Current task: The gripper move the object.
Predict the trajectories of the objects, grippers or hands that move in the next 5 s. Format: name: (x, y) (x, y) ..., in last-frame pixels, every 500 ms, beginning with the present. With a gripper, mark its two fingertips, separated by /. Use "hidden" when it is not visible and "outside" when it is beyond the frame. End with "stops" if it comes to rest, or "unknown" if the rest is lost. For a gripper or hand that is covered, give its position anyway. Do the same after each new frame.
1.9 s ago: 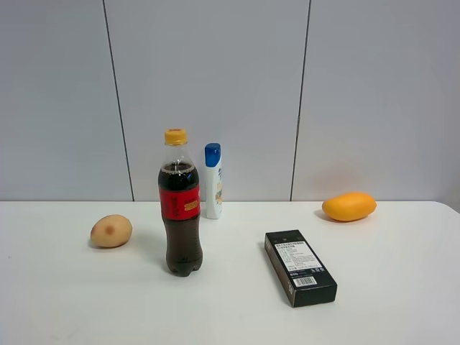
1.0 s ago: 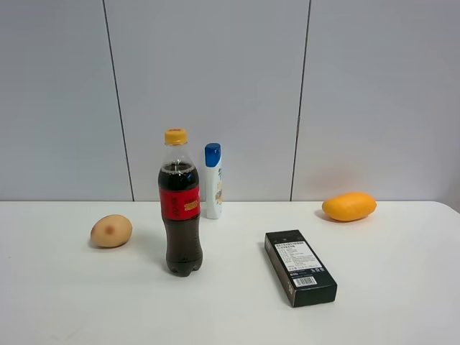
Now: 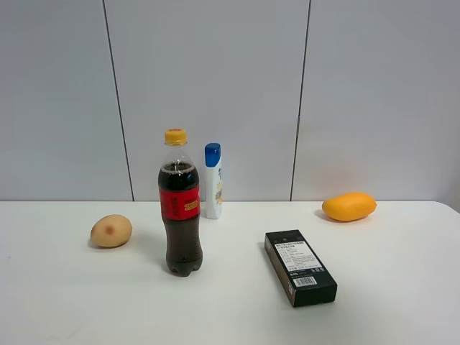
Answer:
black robot gripper: outside (285, 148)/(320, 122) (227, 194)/(253, 178) (206, 194)/(233, 181) (186, 190)/(213, 178) (165, 190)/(195, 178) (152, 199)/(185, 185) (149, 211)/(184, 196) (148, 218)/(183, 204) (144, 208)/(180, 195) (149, 205)/(180, 194)

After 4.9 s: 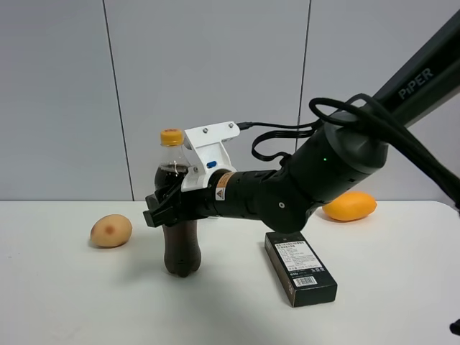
cola bottle with yellow cap: (178, 208) (181, 206) (222, 167) (274, 140) (364, 146) (445, 169) (445, 187) (394, 208) (390, 187) (377, 191) (373, 199)
black robot gripper: (149, 206)/(180, 194) (152, 202)/(182, 191) (185, 154)/(217, 144) (231, 131)/(264, 115) (315, 144)/(354, 123) (393, 161)/(438, 144) (403, 176)/(442, 163) (362, 202)/(388, 192) (359, 192)/(377, 179) (348, 198)/(364, 183) (344, 205)/(360, 190)

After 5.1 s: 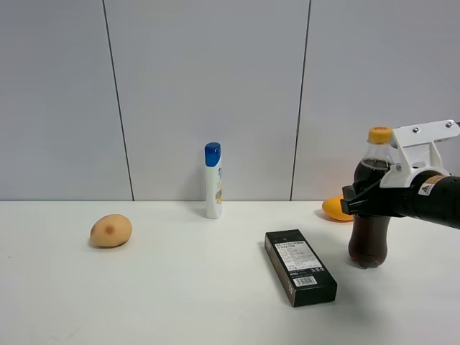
cola bottle with yellow cap: (372, 201) (373, 201) (377, 202) (380, 202) stops
black robot gripper: (344, 206)/(359, 191) (343, 204)/(359, 189) (343, 193)/(355, 176) (354, 163)/(354, 151) (388, 84)/(401, 74) (422, 24)/(449, 16) outside outside outside outside outside

